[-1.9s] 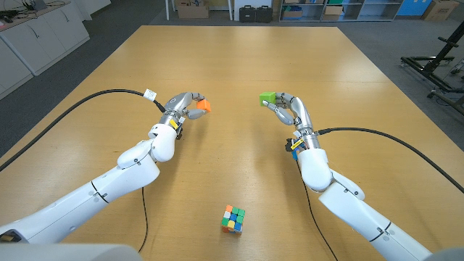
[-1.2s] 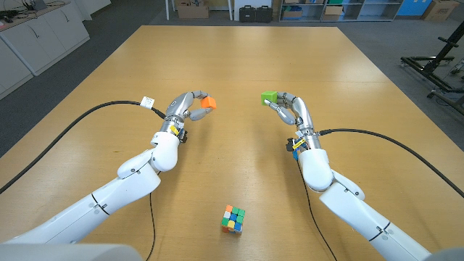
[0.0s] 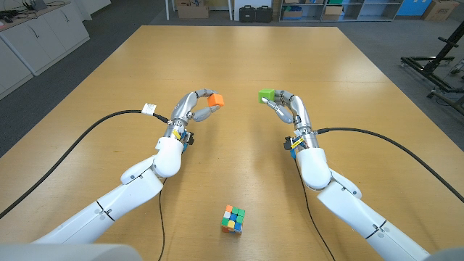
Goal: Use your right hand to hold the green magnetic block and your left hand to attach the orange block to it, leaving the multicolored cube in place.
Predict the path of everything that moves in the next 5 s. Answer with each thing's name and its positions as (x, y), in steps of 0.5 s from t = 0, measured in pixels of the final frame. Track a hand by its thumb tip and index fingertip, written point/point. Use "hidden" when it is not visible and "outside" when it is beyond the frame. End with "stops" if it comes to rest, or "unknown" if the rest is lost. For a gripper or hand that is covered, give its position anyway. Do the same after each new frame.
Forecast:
orange block: (215, 101) (219, 100) (222, 99) (224, 96) (226, 93) (230, 90) stops
green block: (266, 96) (263, 95) (260, 93) (258, 91) (257, 89) (254, 89) (250, 87) stops
left robot hand: (220, 106)/(216, 93) (223, 105)/(219, 92) (226, 105)/(223, 91) (227, 102)/(225, 88) (229, 98)/(227, 85) (233, 95)/(231, 82) (234, 94)/(233, 80) (236, 94)/(234, 80) (236, 93)/(236, 80) stops
right robot hand: (262, 99)/(270, 93) (259, 97)/(267, 92) (256, 96)/(264, 90) (254, 94)/(263, 88) (253, 92)/(261, 87) (251, 91)/(259, 86) (246, 90)/(254, 85) (246, 90)/(254, 85) (246, 90)/(254, 85) (244, 91)/(253, 85) (242, 93)/(252, 86)

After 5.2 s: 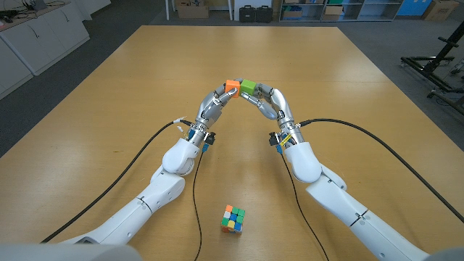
orange block: (233, 88) (233, 89) (235, 88) (237, 88) (240, 88) (243, 88) (248, 90) (252, 91) (255, 92) (257, 93) (258, 93)
green block: (247, 88) (249, 88) (250, 89) (252, 89) (254, 90) (257, 91) (261, 92) (265, 94) (268, 95) stops
left robot hand: (236, 89)/(239, 80) (236, 89)/(241, 80) (238, 92)/(236, 85) (235, 93)/(234, 86) (232, 94)/(232, 86) (228, 96)/(227, 86) (222, 97)/(219, 87) (217, 98)/(212, 88) (213, 99)/(207, 89) (211, 99)/(204, 89) (209, 99)/(201, 90)
right robot hand: (241, 94)/(252, 86) (242, 94)/(253, 86) (243, 94)/(254, 87) (245, 94)/(256, 88) (247, 94)/(258, 88) (251, 95)/(261, 89) (255, 96)/(266, 91) (259, 97)/(270, 92) (262, 97)/(273, 93) stops

